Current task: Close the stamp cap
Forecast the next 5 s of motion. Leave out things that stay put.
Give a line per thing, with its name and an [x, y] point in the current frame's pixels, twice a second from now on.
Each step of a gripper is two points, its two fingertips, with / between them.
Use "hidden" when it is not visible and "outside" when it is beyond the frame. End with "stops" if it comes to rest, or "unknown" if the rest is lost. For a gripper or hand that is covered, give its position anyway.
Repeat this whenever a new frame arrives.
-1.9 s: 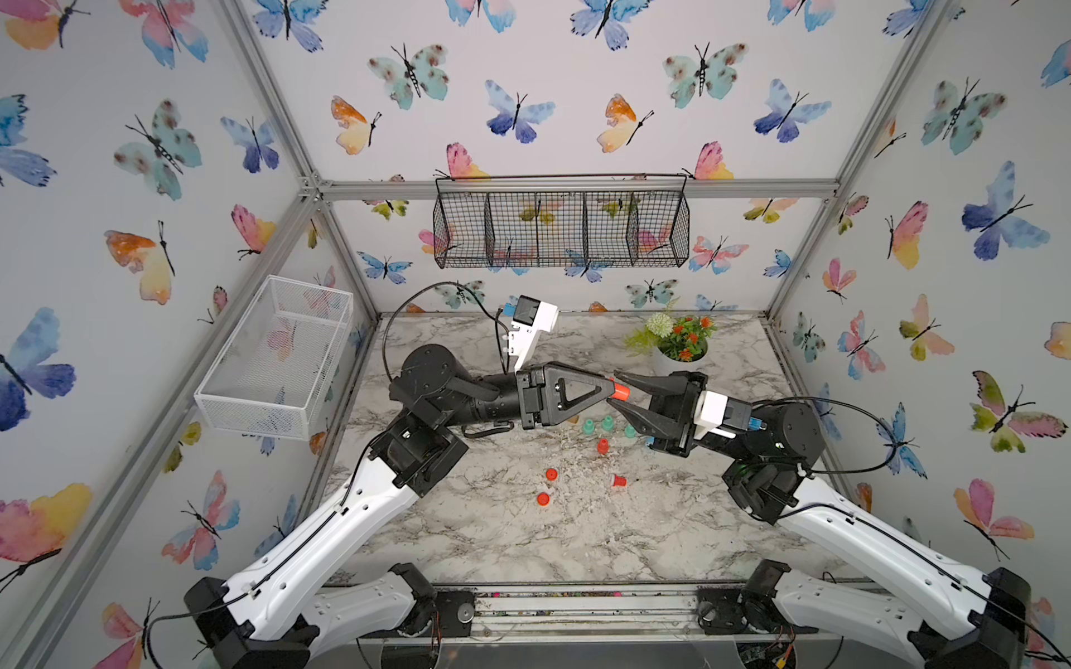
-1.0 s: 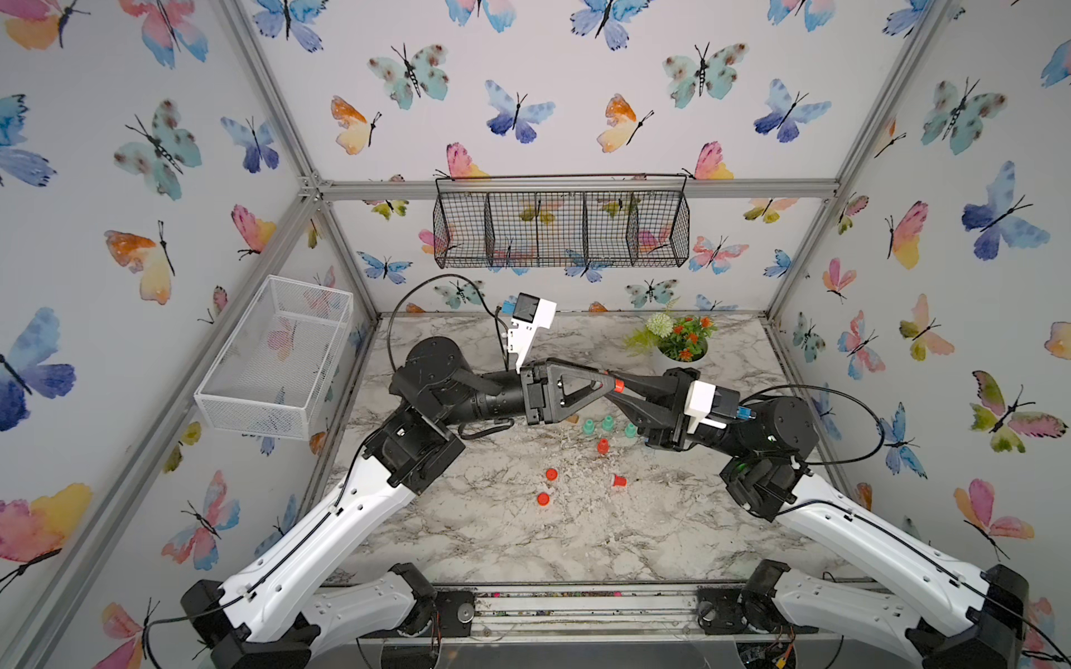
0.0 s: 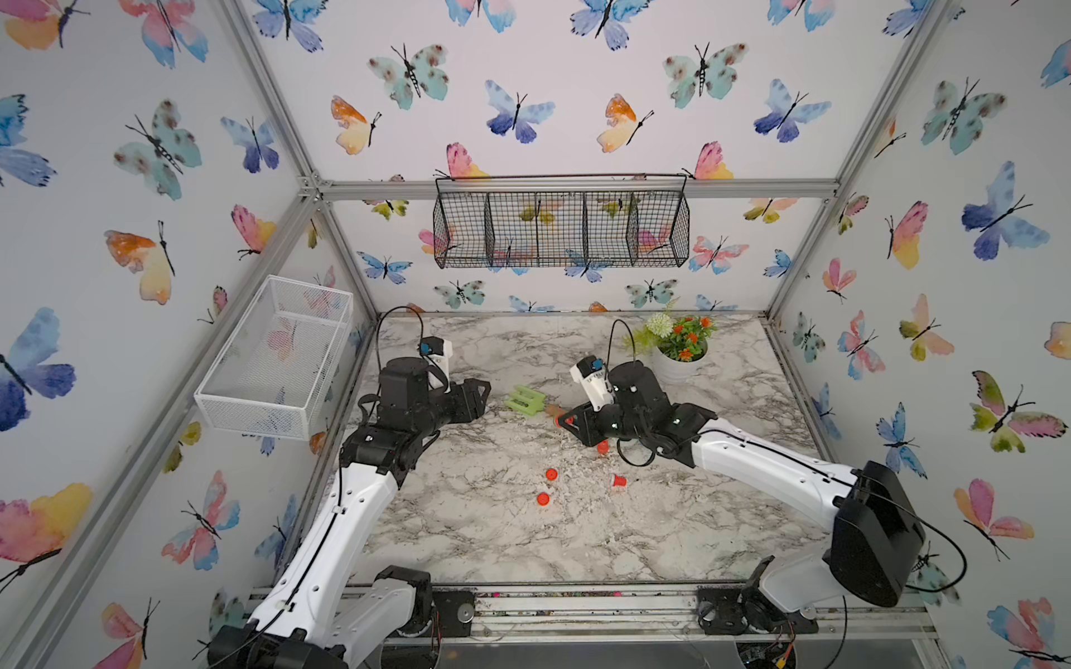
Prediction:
robot's left gripper: [463, 388]/[489, 386] [451, 398]/[479, 397] [443, 399]/[470, 395] stops
robot's right gripper: [560, 420]/[565, 418] [545, 464]/[551, 461] [545, 469]/[550, 466] [546, 472]/[552, 469] [550, 471]/[556, 468] [551, 470]/[557, 466] [552, 476]/[557, 471] [548, 477]/[553, 472] [548, 467]/[553, 463] [566, 444]/[572, 441] [564, 448]/[576, 441]

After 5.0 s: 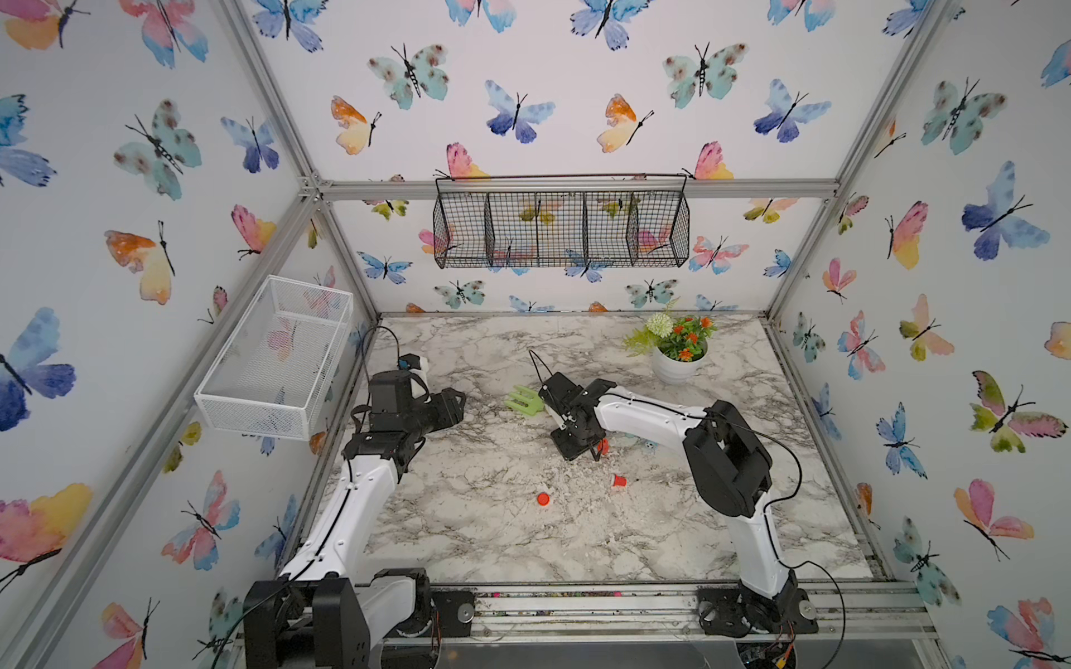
red stamp body: [619, 480] [619, 480] [619, 480] hidden hidden hidden hidden hidden hidden [572, 457] [569, 448]
robot's left gripper: [440, 403]/[464, 396] [441, 403]/[465, 397] [441, 403]/[465, 397] [440, 403]/[464, 396] [440, 403]/[464, 396] [440, 403]/[464, 396] [441, 403]/[465, 397] [442, 404]/[465, 397] [459, 405]/[480, 399] [527, 413]/[547, 413] [551, 429]/[571, 428]
robot's right gripper: [564, 448]/[576, 441] [563, 443]/[577, 435] [584, 448]/[599, 439] [604, 483]/[626, 471] [599, 490]/[620, 479] [601, 490]/[616, 484] [605, 494]/[615, 490] [606, 494]/[612, 491] [599, 480]/[604, 477] [573, 463]/[576, 457] [571, 456]/[573, 449]

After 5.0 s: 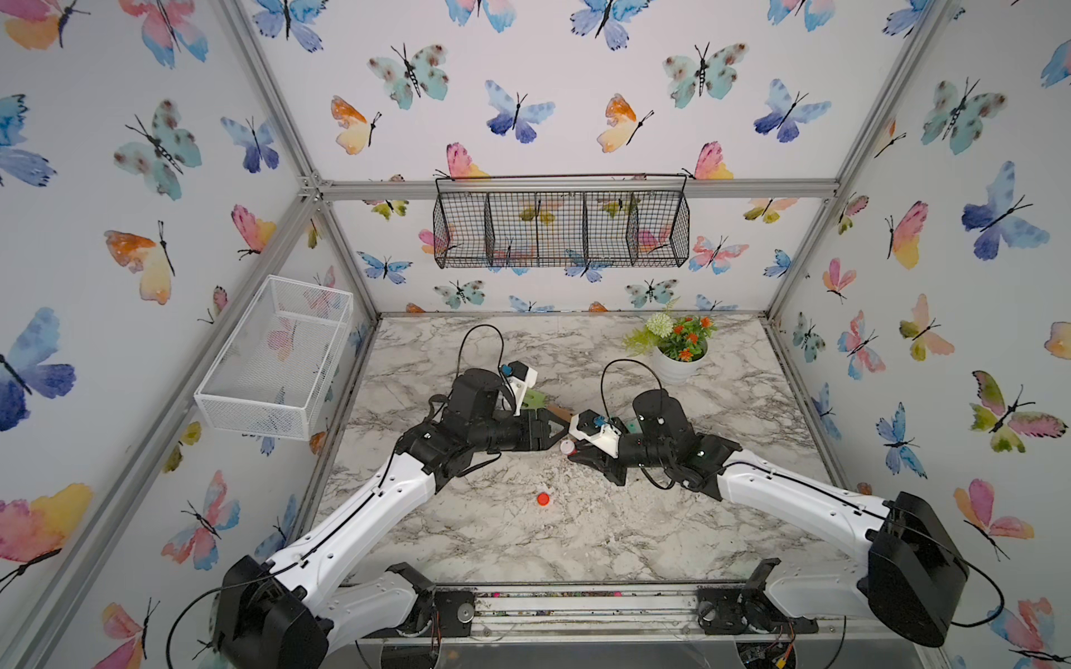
red stamp body: [569, 448] [571, 442] [568, 436] [571, 432] [578, 411] [588, 382] [592, 378] [592, 379] [592, 376] [591, 374] [584, 367]
robot's left gripper: [551, 429]/[571, 428] [558, 438]/[576, 436] [565, 439]/[580, 436] [569, 437]/[578, 435] [575, 414]/[582, 412] [583, 378]/[585, 377] [586, 377]/[584, 377] [587, 378]/[584, 378] [587, 378]/[584, 377] [587, 376]/[584, 375] [524, 353]/[538, 350]
robot's right gripper: [571, 456]/[573, 449] [570, 452]/[571, 444] [571, 445]/[573, 437] [572, 441]/[575, 434] [583, 429]/[592, 406] [613, 411]/[627, 380] [604, 399]/[613, 365] [602, 400]/[605, 378] [599, 396]/[602, 377] [597, 392]/[599, 379] [600, 371]/[603, 360]

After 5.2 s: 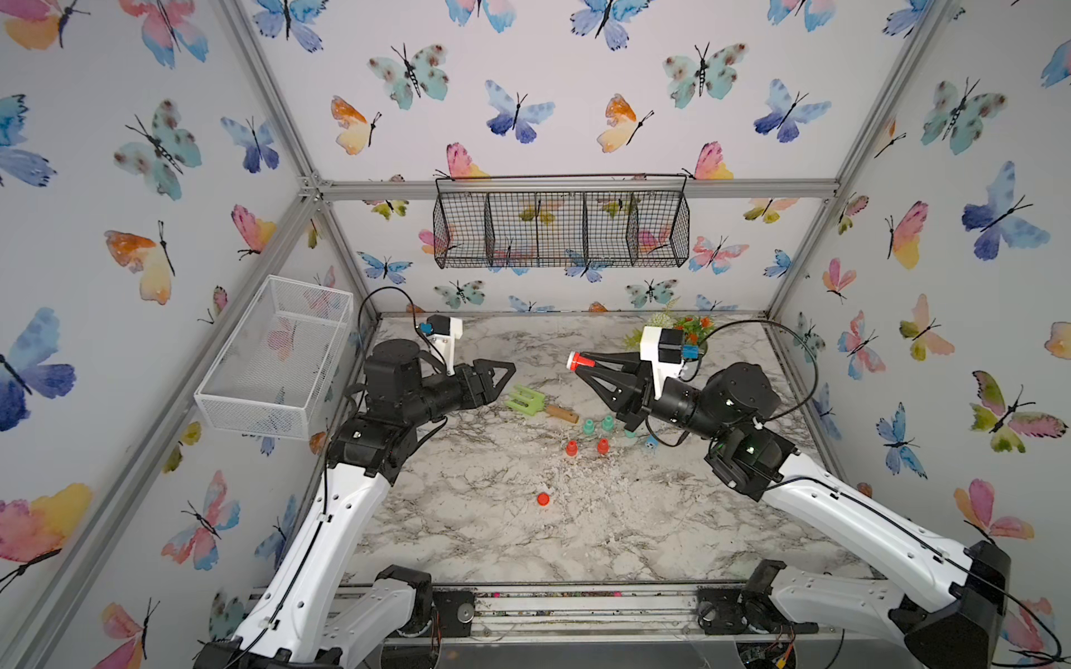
red stamp body: [581, 363] [546, 430] [532, 477] hidden hidden hidden hidden hidden hidden hidden hidden
robot's left gripper: [492, 371]/[512, 367] [444, 391]/[469, 384] [438, 400]/[464, 394] [433, 399]/[459, 392] stops
robot's right gripper: [585, 371]/[588, 362] [526, 448]/[530, 443] [527, 493]/[533, 490] [527, 492]/[533, 488] [530, 493]/[537, 490] [536, 496]/[542, 492] stops

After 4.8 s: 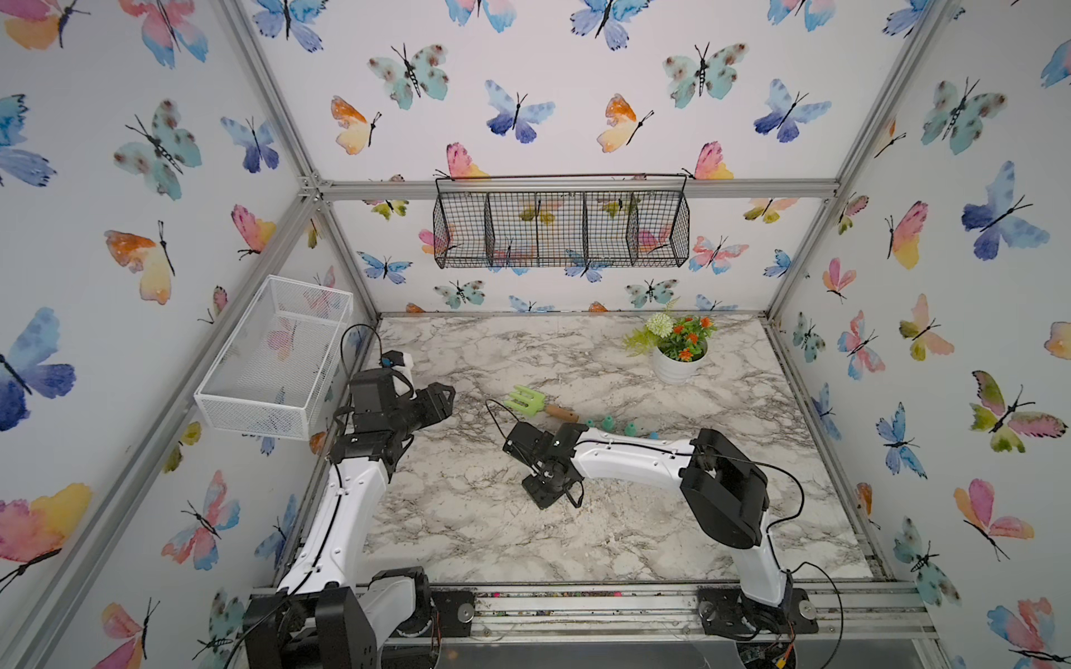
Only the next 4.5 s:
robot's left gripper: [429, 399]/[453, 390] [430, 399]/[453, 390] [431, 400]/[454, 391] [431, 401]/[455, 392] [432, 401]/[455, 392] [432, 401]/[455, 392] [423, 404]/[459, 389] [406, 423]/[444, 406] [386, 436]/[428, 419] [402, 426]/[445, 418]
robot's right gripper: [541, 498]/[547, 494] [542, 499]/[547, 495] [546, 486]/[551, 482] [605, 467]/[611, 465] [618, 441]/[624, 439] [613, 439]/[625, 435] [620, 409]/[644, 402] [677, 398]/[718, 400] [693, 411]/[734, 412] [698, 406]/[739, 406]

